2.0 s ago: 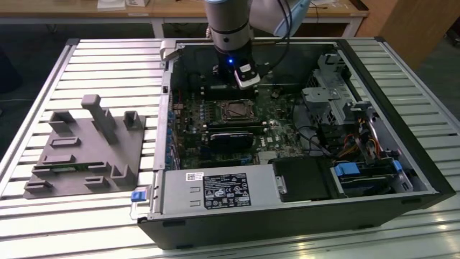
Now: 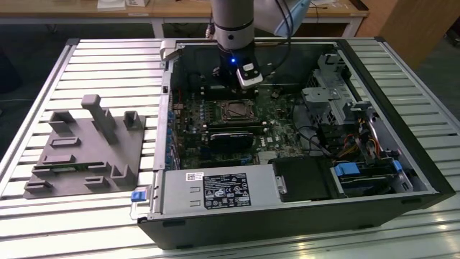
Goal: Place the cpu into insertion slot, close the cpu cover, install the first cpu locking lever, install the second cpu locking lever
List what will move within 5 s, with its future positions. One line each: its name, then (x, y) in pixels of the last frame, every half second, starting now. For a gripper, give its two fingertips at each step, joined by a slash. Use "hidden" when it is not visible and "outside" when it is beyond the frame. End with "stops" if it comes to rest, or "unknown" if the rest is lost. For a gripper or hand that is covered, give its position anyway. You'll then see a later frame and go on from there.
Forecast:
gripper: (241, 102)/(241, 102) (240, 104)/(240, 104) (240, 106)/(240, 106) (240, 109)/(240, 109) (240, 112)/(240, 111) (240, 112)/(239, 112) (240, 112)/(240, 112) (240, 110)/(240, 110) stops

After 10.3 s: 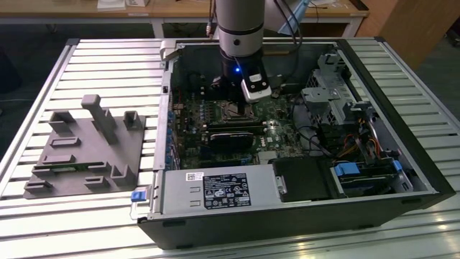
gripper: (243, 117)/(243, 117) (242, 118)/(241, 118) (238, 118)/(238, 118) (235, 119)/(235, 119) (235, 119)/(235, 119) (233, 119)/(233, 119) (233, 121)/(232, 121) stops

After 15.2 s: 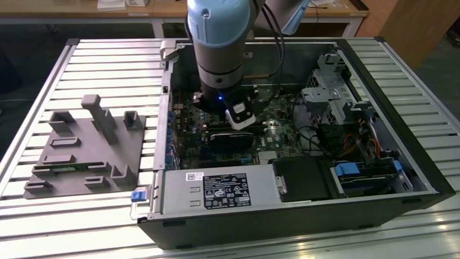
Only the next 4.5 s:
gripper: (224, 122)/(224, 122) (230, 122)/(230, 122) (235, 122)/(234, 122) (237, 121)/(236, 121) (238, 121)/(238, 121) (239, 121)/(239, 121) (239, 122)/(239, 122) (239, 121)/(239, 121) (238, 117)/(238, 117) (238, 114)/(237, 114)

